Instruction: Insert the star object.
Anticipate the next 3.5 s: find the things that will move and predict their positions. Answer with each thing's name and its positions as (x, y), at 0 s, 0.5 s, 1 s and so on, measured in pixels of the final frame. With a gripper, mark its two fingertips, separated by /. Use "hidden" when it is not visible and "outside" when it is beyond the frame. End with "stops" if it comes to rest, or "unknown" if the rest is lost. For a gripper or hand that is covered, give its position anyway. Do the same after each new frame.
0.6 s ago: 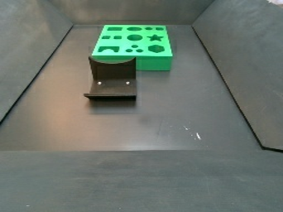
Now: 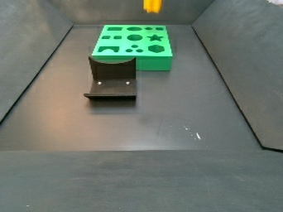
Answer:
yellow star peg: (153, 6) (154, 11) (155, 16) (156, 20) (157, 20) (159, 20) (161, 21) (162, 22)
green shape-sorting board: (133, 46) (133, 46) (133, 46) (133, 47) (133, 47) (135, 47) (137, 47) (139, 46)
robot gripper: outside outside outside (150, 2)/(167, 2) (151, 5)/(167, 5) (153, 9)/(168, 10) (155, 15)/(170, 15) (156, 19)/(171, 19)

